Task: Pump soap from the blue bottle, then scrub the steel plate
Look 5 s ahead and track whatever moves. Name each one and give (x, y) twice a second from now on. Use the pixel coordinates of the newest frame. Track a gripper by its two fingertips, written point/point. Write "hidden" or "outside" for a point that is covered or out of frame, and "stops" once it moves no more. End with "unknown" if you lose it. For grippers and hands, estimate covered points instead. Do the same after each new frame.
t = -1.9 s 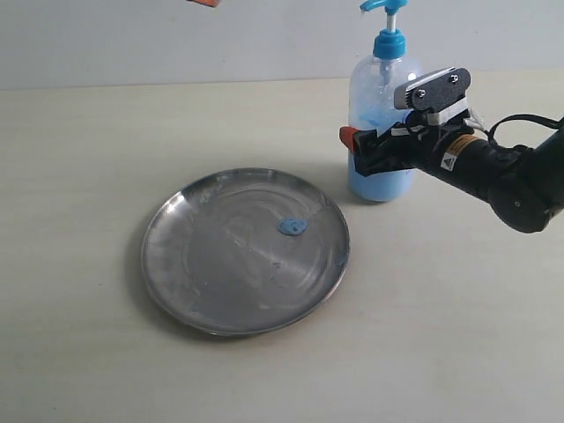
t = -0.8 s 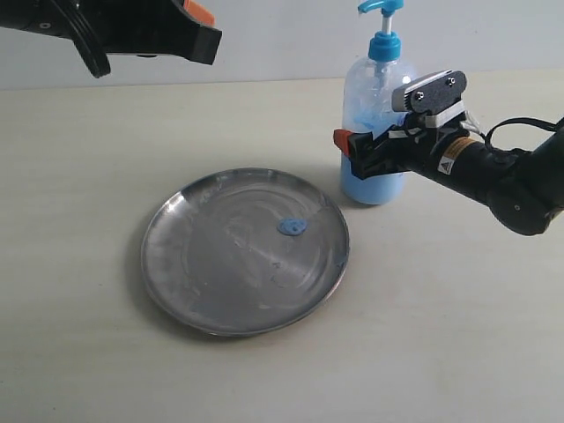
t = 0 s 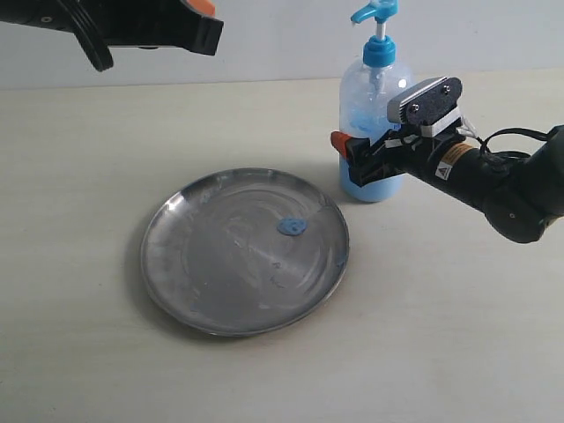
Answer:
robot's left gripper: (210, 14)/(211, 14) (210, 14)/(211, 14) (210, 14)/(211, 14) (210, 14)/(211, 14) (210, 14)/(211, 14) (211, 14)/(211, 15) (203, 90)/(204, 90) (139, 69)/(140, 69) (38, 29)/(39, 29) (34, 27)/(35, 28) (60, 75)/(60, 75)
robot's right gripper: (334, 139)/(381, 114) (335, 137)/(383, 113) (335, 134)/(387, 108) (333, 134)/(391, 109) (338, 114)/(400, 93) (364, 113)/(432, 92) (388, 110)/(447, 101) (402, 185)/(407, 184) (533, 117)/(540, 112) (546, 230)/(552, 226) (523, 180)/(529, 178)

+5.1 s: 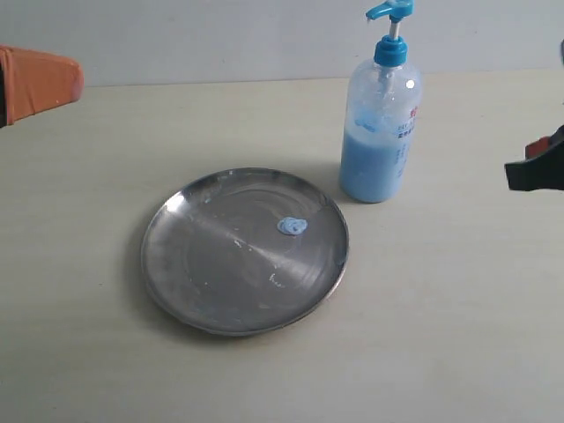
robot's left gripper: (68, 76)/(69, 77) (170, 178)/(171, 178) (233, 206)/(234, 206) (284, 221)/(284, 221) (304, 221)/(304, 221) (304, 224)/(304, 224) (286, 228)/(287, 229) (317, 229)/(318, 230) (306, 218)/(307, 219) (292, 230)/(292, 231) (318, 233)/(319, 233)
robot's right gripper: (532, 154)/(536, 153) outside outside outside outside outside outside stops

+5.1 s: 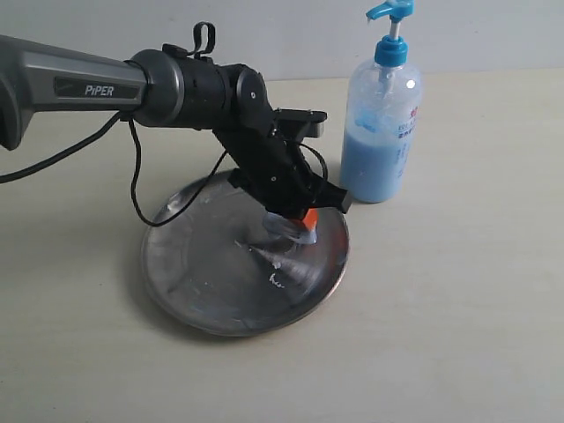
robot's left gripper: (319, 227)/(320, 227) (293, 220)/(293, 221) (278, 231)/(279, 232) (329, 252)/(329, 252) (296, 222)/(296, 222) (262, 226)/(262, 227) (305, 242)/(306, 243) (289, 220)/(289, 221) (254, 228)/(255, 228) (291, 244)/(291, 245) (325, 244)/(325, 244)

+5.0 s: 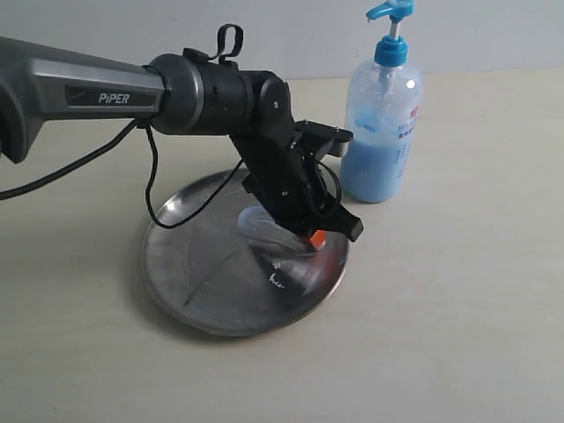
robot's left gripper: (325, 246)/(326, 247) (277, 212)/(277, 212) (265, 225)/(266, 225) (282, 172)/(283, 172) (251, 139)/(252, 139) (183, 106)/(184, 107) (86, 105)/(87, 105) outside outside outside outside

